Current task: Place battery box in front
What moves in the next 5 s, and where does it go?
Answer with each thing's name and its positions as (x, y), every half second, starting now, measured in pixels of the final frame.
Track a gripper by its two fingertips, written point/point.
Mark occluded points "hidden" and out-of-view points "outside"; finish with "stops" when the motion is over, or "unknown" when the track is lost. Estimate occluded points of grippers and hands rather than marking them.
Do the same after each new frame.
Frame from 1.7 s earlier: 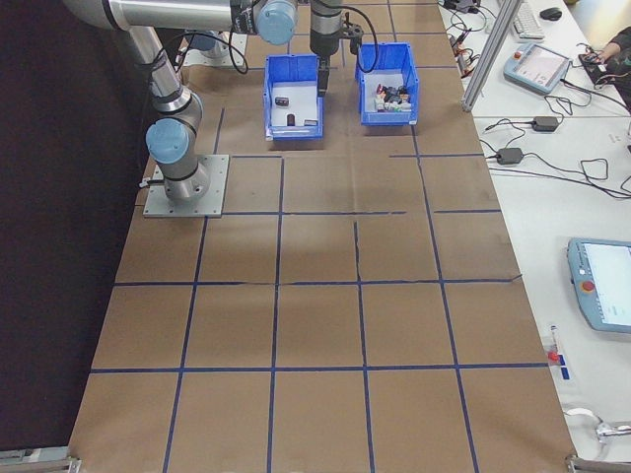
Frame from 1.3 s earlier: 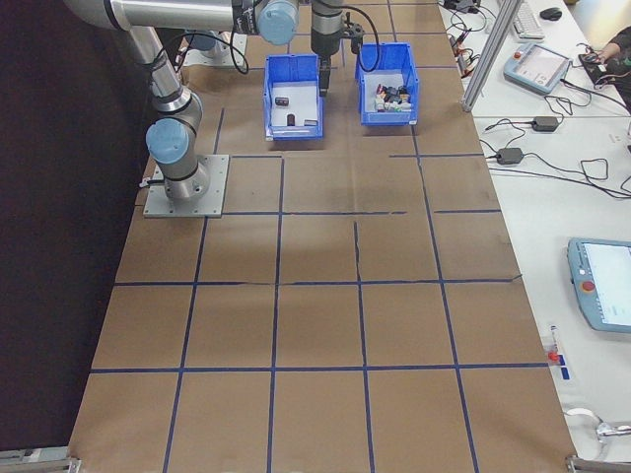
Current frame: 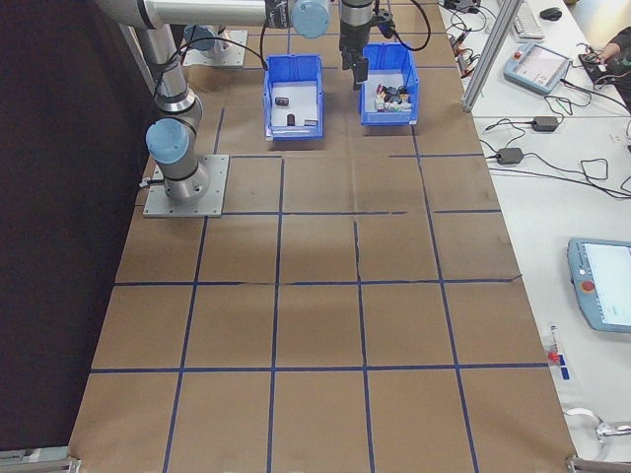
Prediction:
blue bin with black batteries: (294, 99) (294, 99) (294, 99) (294, 99) (294, 99) (294, 99) (294, 99) (294, 99) (294, 99) (301, 91) (309, 84)
blue bin with colorful buttons: (386, 86) (386, 86) (386, 86) (386, 86) (386, 86) (386, 86) (387, 85) (389, 84) (391, 82) (406, 94) (421, 108)
robot's left gripper: outside/(332, 2) (302, 9)/(317, 17) (268, 30)/(290, 36) (244, 48)/(268, 52) (245, 62)/(270, 65) (253, 73)/(277, 74) (261, 75)/(284, 76) (264, 80)/(285, 80) (270, 84)/(279, 84) (277, 86)/(277, 86) (287, 75)/(287, 75)
robot's right gripper: (346, 70)/(356, 89) (366, 62)/(387, 76) (374, 50)/(399, 59) (364, 46)/(389, 50) (356, 52)/(381, 53) (353, 65)/(376, 66) (358, 77)/(370, 77) (365, 74)/(366, 74) (369, 66)/(369, 66) (383, 73)/(383, 73) (395, 91)/(395, 91)

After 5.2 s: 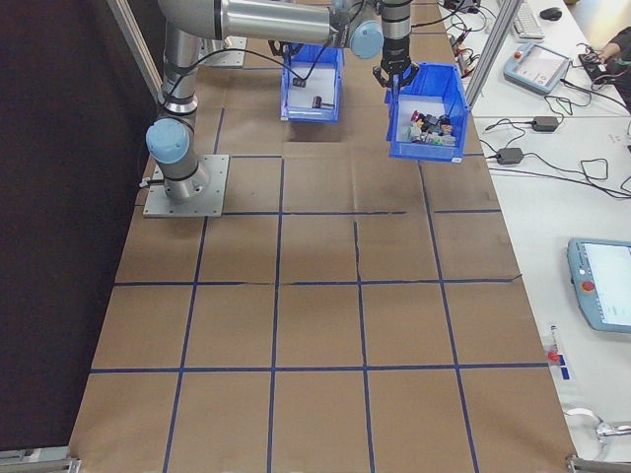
blue bin with black batteries: (313, 81) (339, 70) (366, 59) (381, 68) (392, 86) (398, 98) (394, 101) stops
blue bin with colorful buttons: (427, 113) (401, 133) (376, 153) (363, 159) (357, 159) (346, 160) (328, 160) (316, 153) (308, 142) (303, 131) (303, 118)
robot's left gripper: (291, 65)/(291, 65) (308, 41)/(308, 41) (342, 38)/(342, 38) (366, 60)/(366, 60) (375, 83)/(376, 83) (369, 87)/(376, 87) (360, 83)/(381, 81) (359, 75)/(378, 73) (340, 44)/(362, 46) (311, 9)/(331, 19) outside/(309, 5)
robot's right gripper: (395, 98)/(395, 98) (375, 122)/(375, 122) (341, 142)/(341, 142) (328, 147)/(328, 147) (322, 146)/(322, 146) (316, 147)/(316, 147) (298, 146)/(299, 146) (285, 142)/(285, 142) (280, 129)/(280, 129) (273, 117)/(274, 117) (274, 106)/(275, 106)

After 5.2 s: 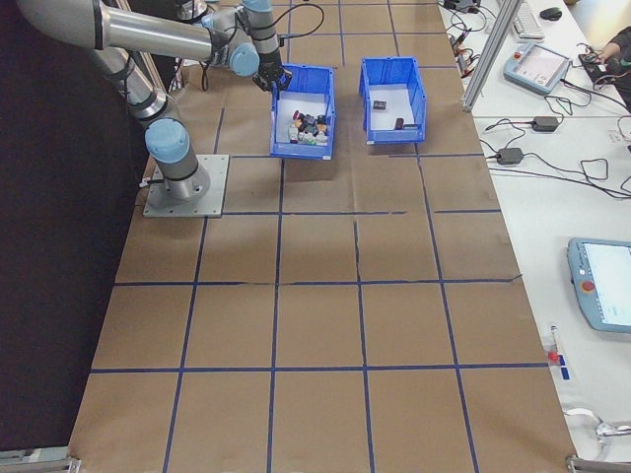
robot's left gripper: outside/(307, 2) outside/(305, 0) outside outside outside outside outside stops
robot's right gripper: (278, 100)/(278, 100) (282, 95)/(282, 95) (276, 94)/(281, 93) (264, 93)/(288, 91) (265, 88)/(289, 86) (268, 78)/(293, 78) (287, 78)/(312, 84) (311, 84)/(324, 100) (342, 74)/(346, 93) stops

